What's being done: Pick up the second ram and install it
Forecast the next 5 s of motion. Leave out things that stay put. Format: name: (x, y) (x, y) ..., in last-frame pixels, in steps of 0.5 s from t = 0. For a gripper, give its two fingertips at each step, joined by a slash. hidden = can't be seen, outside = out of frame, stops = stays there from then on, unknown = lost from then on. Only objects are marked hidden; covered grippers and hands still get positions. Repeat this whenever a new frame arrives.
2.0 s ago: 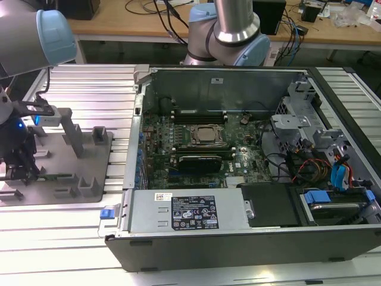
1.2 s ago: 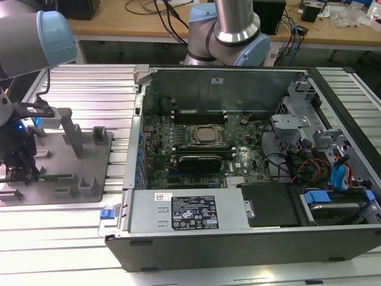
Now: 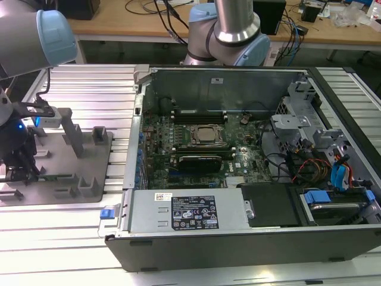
green RAM stick: (40, 178) (40, 178) (40, 179) (40, 179) (40, 178) (38, 175) (34, 172) (31, 167) (27, 161) (23, 155) (19, 146)
gripper: (37, 185)/(36, 188) (36, 187)/(36, 187) (37, 186)/(37, 186) (37, 186)/(37, 186) (36, 185)/(36, 185) (35, 185)/(35, 185) (31, 179)/(31, 179) (28, 175)/(28, 175) (23, 169)/(23, 169) (19, 164)/(19, 164) (12, 155)/(12, 155)

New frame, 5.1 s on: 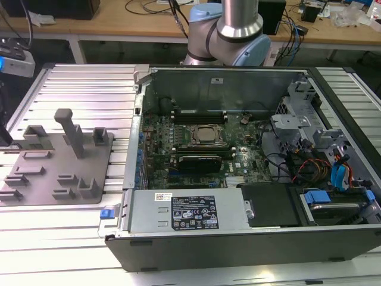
green RAM stick: (18, 145) (16, 137) (13, 130) (11, 121) (9, 112) (9, 106) (8, 102) (8, 102) (10, 102) (12, 102) (15, 102)
gripper: (11, 154)/(11, 154) (6, 147)/(6, 147) (1, 140)/(1, 140) outside outside outside outside outside outside outside (7, 114)/(7, 114)

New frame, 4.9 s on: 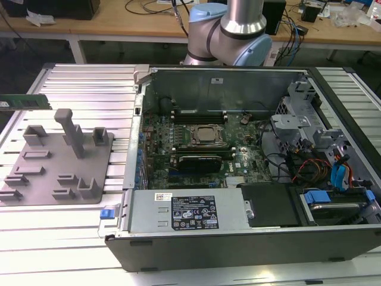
green RAM stick: (14, 102) (18, 102) (24, 102) (34, 102) (44, 102) (54, 102) (69, 102) (82, 102) (92, 102) (103, 103) (115, 104)
gripper: (4, 114)/(4, 114) (13, 113)/(13, 113) (21, 113)/(21, 113) (33, 113)/(33, 113) (45, 113)/(45, 113) (56, 113)/(56, 113) (69, 113)/(69, 113) (80, 112)/(80, 112) (91, 112)/(91, 112) (99, 113)/(99, 113) (109, 113)/(109, 113)

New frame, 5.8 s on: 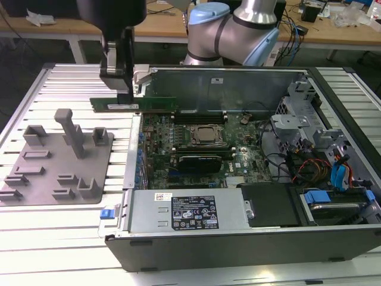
green RAM stick: (134, 105) (150, 106) (160, 106) (172, 107) (182, 109) (191, 110) (201, 111) (204, 112) (207, 113) (210, 114) (213, 115)
gripper: (131, 114)/(131, 114) (146, 115)/(146, 115) (153, 115)/(153, 115) (164, 116)/(164, 116) (178, 117)/(178, 117) (188, 118)/(188, 118) (195, 119)/(195, 119) (196, 120)/(196, 120) (199, 120)/(199, 120) (202, 121)/(202, 121) (206, 122)/(206, 122)

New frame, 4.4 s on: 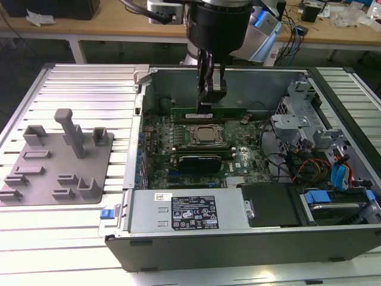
green RAM stick: (209, 114) (213, 115) (215, 116) (216, 116) (216, 117) (216, 118) (216, 118) (215, 119) (214, 119) (213, 119) (211, 121)
gripper: (201, 121)/(201, 121) (205, 122)/(205, 122) (208, 123)/(208, 123) (210, 124)/(210, 124) (211, 125)/(211, 125) (211, 125)/(211, 125) (210, 124)/(210, 124) (209, 125)/(209, 125) (207, 125)/(207, 125) (207, 125)/(207, 125) (204, 127)/(204, 127)

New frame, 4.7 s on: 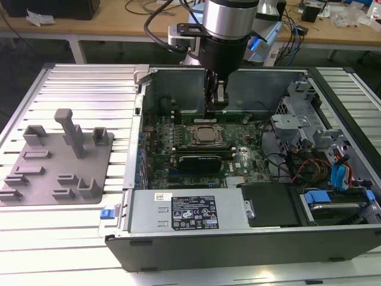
green RAM stick: (213, 119) (210, 123) (207, 126) (207, 128) (207, 129) (207, 130) (207, 131) (207, 132) (206, 135) (206, 137) (205, 140)
gripper: (206, 125)/(206, 125) (202, 129)/(202, 129) (201, 132)/(201, 132) (200, 134)/(200, 134) (200, 134)/(200, 134) (200, 134)/(200, 134) (200, 135)/(200, 135) (200, 137)/(200, 137) (200, 140)/(200, 140) (199, 143)/(199, 143) (199, 145)/(199, 145)

